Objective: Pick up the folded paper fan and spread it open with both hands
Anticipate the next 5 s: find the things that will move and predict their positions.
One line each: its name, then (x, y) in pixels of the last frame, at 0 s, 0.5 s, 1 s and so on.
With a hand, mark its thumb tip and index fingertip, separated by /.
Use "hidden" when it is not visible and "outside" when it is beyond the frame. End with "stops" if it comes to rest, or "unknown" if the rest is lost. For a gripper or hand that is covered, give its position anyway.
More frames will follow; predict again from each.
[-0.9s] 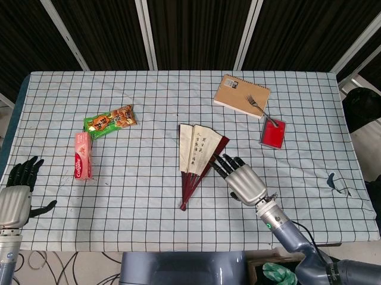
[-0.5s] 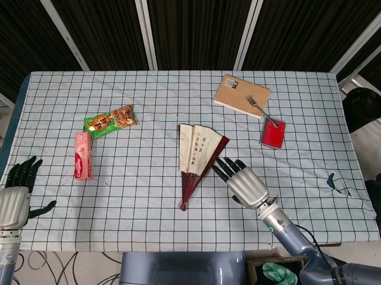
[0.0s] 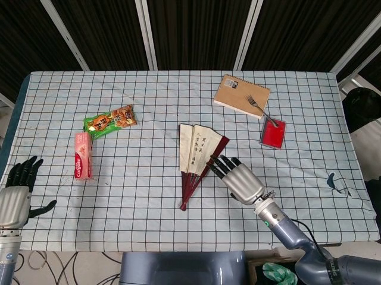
paper folding fan with dark red ribs: (198, 157) (198, 157) (198, 157) (199, 157) (202, 162) (200, 165) (194, 163) (183, 161) (169, 154) (159, 148) (153, 149)
left robot hand: (56, 201)/(42, 159) (55, 200)/(41, 158) (53, 198)/(39, 157) (52, 197)/(38, 157) (53, 198)/(38, 157) (55, 199)/(39, 157) (64, 194)/(52, 151) (86, 184)/(82, 141) (102, 174)/(102, 132) (111, 166)/(113, 133) (125, 160)/(126, 138)
right robot hand: (232, 194)/(207, 163) (217, 190)/(201, 172) (200, 187)/(192, 176) (199, 187)/(194, 180) (199, 191)/(194, 183) (196, 190)/(190, 180) (189, 182)/(182, 172) (175, 170)/(171, 162) (162, 153)/(161, 148) (152, 144)/(151, 140) (146, 142)/(145, 138)

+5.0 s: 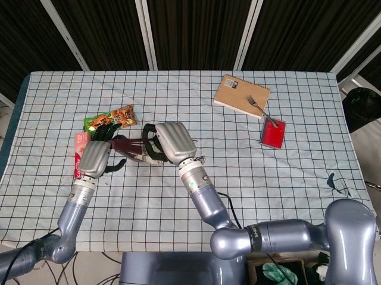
paper folding fan with dark red ribs: (153, 149) (149, 151) (151, 150) (146, 154) (149, 151) (165, 141) (187, 132) (205, 130) (212, 135) (201, 158) (190, 172)
left robot hand: (125, 160)/(126, 138) (134, 167)/(132, 143) (130, 170)/(123, 149) (143, 175)/(130, 156) (139, 164)/(128, 151) (118, 149)/(116, 142) (112, 142)/(114, 137) (117, 138)/(119, 134) (122, 140)/(125, 137) (124, 161)/(128, 154) (106, 182)/(107, 165)
right robot hand: (146, 142)/(145, 138) (144, 142)/(143, 138) (145, 141)/(143, 137) (142, 145)/(140, 141) (145, 144)/(143, 140) (184, 132)/(182, 127) (216, 124)/(215, 119) (237, 122)/(235, 117) (250, 130)/(248, 125) (262, 161)/(258, 135) (279, 187)/(277, 146)

